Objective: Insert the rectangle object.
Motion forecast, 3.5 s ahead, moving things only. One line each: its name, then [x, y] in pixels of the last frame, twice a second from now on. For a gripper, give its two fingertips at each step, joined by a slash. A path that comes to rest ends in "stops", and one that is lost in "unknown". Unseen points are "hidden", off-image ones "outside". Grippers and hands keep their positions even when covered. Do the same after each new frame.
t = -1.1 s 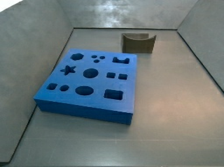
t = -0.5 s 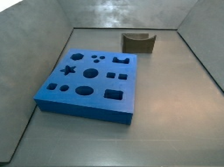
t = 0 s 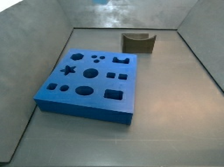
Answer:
light blue rectangular block: [100, 1] [101, 12] [101, 32] [106, 58] [112, 73] [115, 78] [117, 76] [111, 81]
gripper: outside outside [109, 34]/[97, 28] [113, 61]/[106, 53] [113, 80]/[110, 70] [116, 83]/[117, 72] [117, 82]/[120, 71] [111, 89]/[114, 77]

